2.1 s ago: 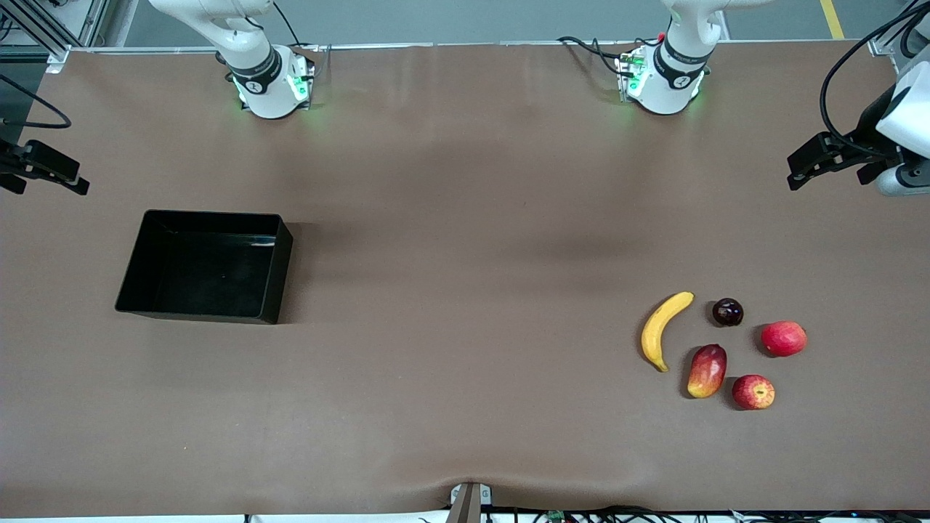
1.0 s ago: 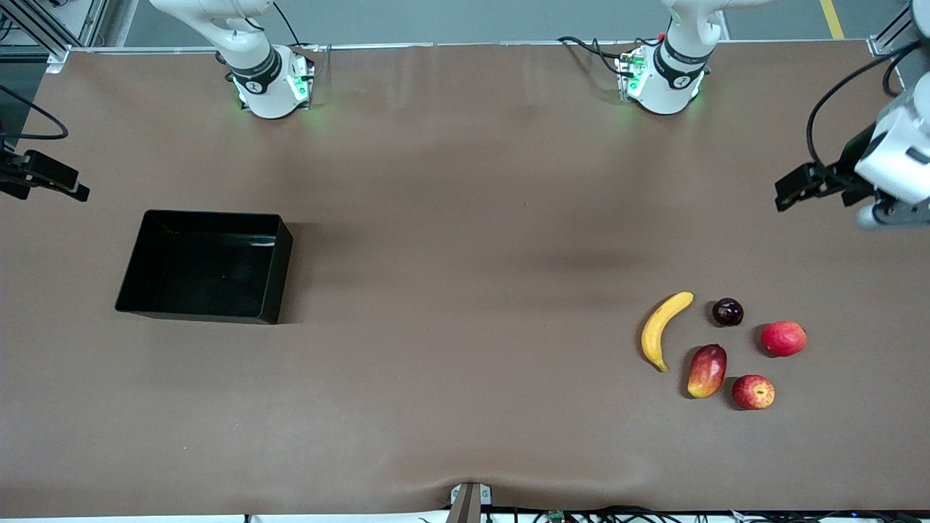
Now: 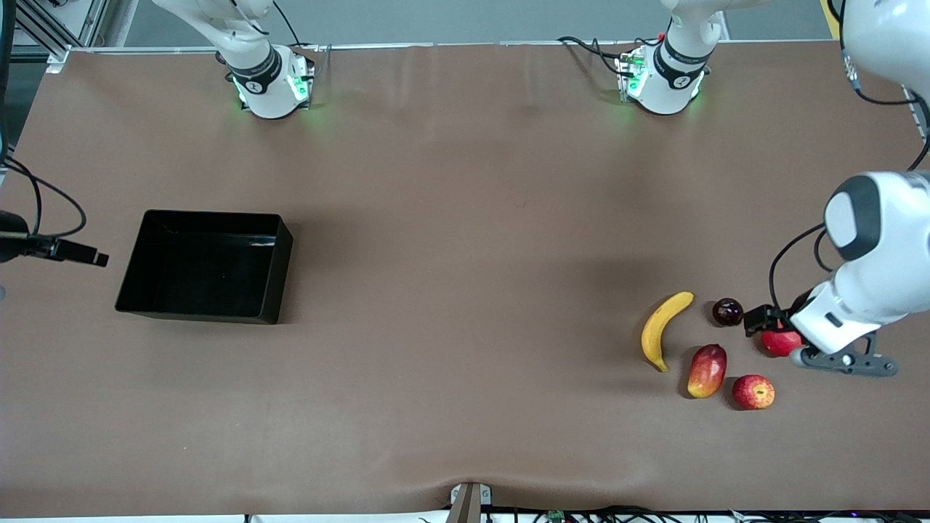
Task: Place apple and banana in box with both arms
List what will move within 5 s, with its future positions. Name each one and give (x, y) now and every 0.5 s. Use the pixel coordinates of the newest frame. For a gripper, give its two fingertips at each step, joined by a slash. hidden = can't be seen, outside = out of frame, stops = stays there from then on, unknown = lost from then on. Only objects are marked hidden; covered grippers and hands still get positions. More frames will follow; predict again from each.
black box: (205, 266) (205, 266) (205, 266) (207, 262) (220, 252) (246, 243) (335, 231) (422, 239) (478, 253) (491, 258) (491, 259)
red-yellow apple: (753, 392) (753, 392) (753, 392) (753, 392) (756, 393) (761, 394) (759, 378) (748, 341) (736, 311) (679, 266) (599, 248)
robot's left gripper: (749, 334)/(800, 340) (744, 371)/(792, 388) (743, 386)/(789, 406) (736, 388)/(778, 406) (746, 393)/(777, 406) (750, 393)/(782, 408) (749, 377)/(783, 391) (733, 339)/(767, 349) (725, 310)/(760, 317) (667, 267)/(702, 269) (585, 248)/(616, 250)
robot's right gripper: (60, 254)/(103, 261) (67, 273)/(107, 278) (96, 282)/(132, 284) (128, 275)/(140, 275) (124, 268)/(126, 268) (159, 261)/(160, 261) (256, 243)/(258, 244) (342, 245)/(344, 245) (405, 257)/(407, 257) (406, 265)/(421, 266) (324, 261)/(363, 264)

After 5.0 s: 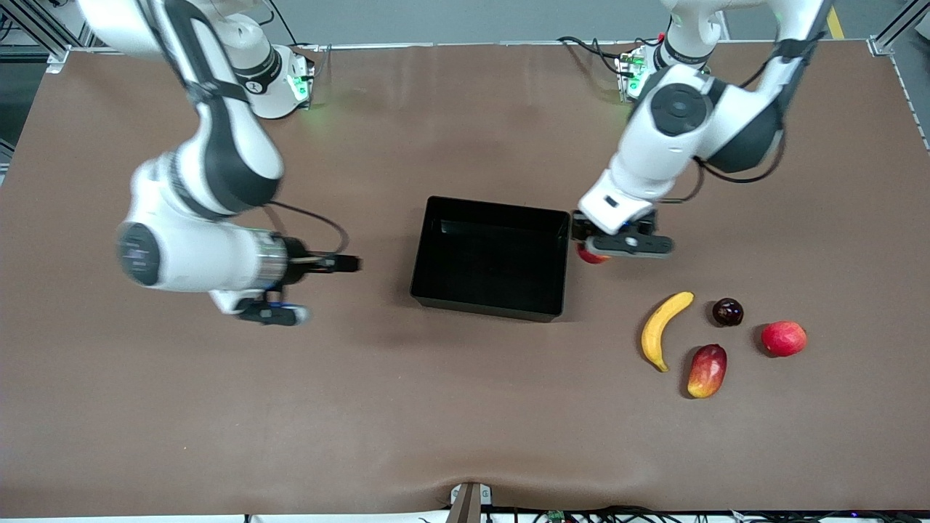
red-yellow apple: (596, 247) (548, 244) (533, 250) (525, 248) stops
robot's left gripper: (582, 247)/(613, 249) (535, 242)/(564, 247) (517, 251)/(544, 254) (511, 247)/(537, 249) (511, 246)/(536, 249) (506, 247)/(544, 250) (513, 266)/(556, 265) (564, 299)/(610, 303) (647, 318)/(692, 330) (644, 308)/(683, 324) (645, 305)/(678, 321)
robot's right gripper: (319, 261)/(359, 264) (208, 285)/(256, 286) (93, 296)/(146, 290) (21, 249)/(79, 248) (58, 221)/(114, 216) (8, 211)/(71, 207) (10, 208)/(73, 204) (5, 195)/(68, 194) (2, 186)/(65, 185) stops

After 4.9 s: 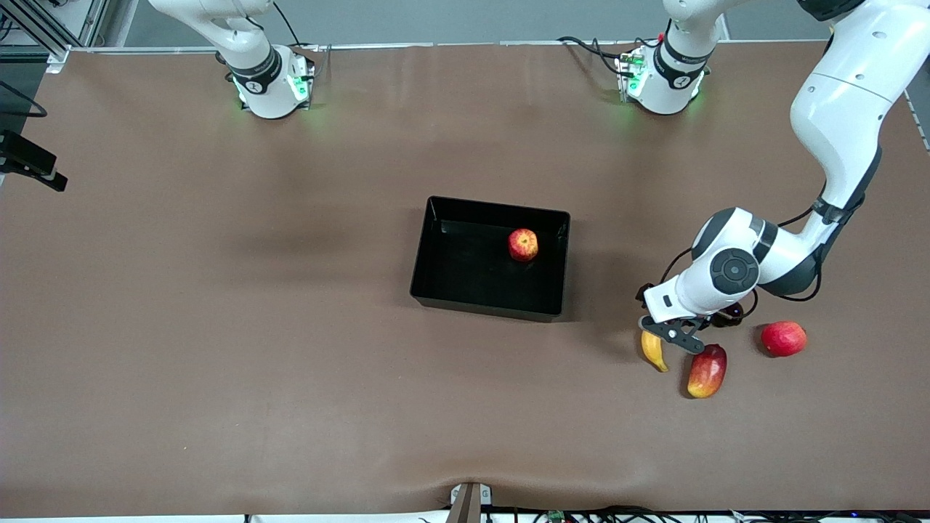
yellow banana: (661, 328) (662, 329) (639, 329) (577, 303) (510, 268) (483, 259) (470, 257) (468, 259) stops
robot's left gripper: (645, 305)/(680, 322) (652, 313)/(666, 320) (629, 312)/(643, 321) (561, 283)/(577, 291) (494, 249)/(509, 255) (464, 243)/(479, 249) (458, 243)/(471, 249) (456, 247)/(469, 253) (454, 251)/(467, 256) (452, 252)/(471, 259) (445, 257)/(481, 271)

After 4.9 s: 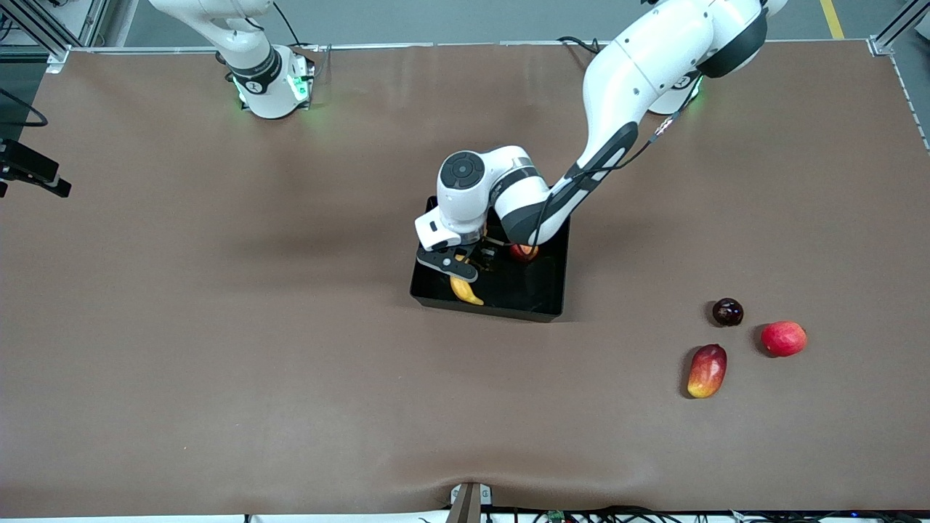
robot's left gripper: (445, 256)/(480, 269) (469, 266)/(511, 277) (540, 272)/(591, 274) (620, 276)/(677, 269) (646, 267)/(705, 257) (687, 242)/(750, 234) (725, 212)/(787, 207) (764, 185)/(826, 184) (766, 159)/(829, 160) (771, 156)/(836, 157) (773, 160)/(837, 161)

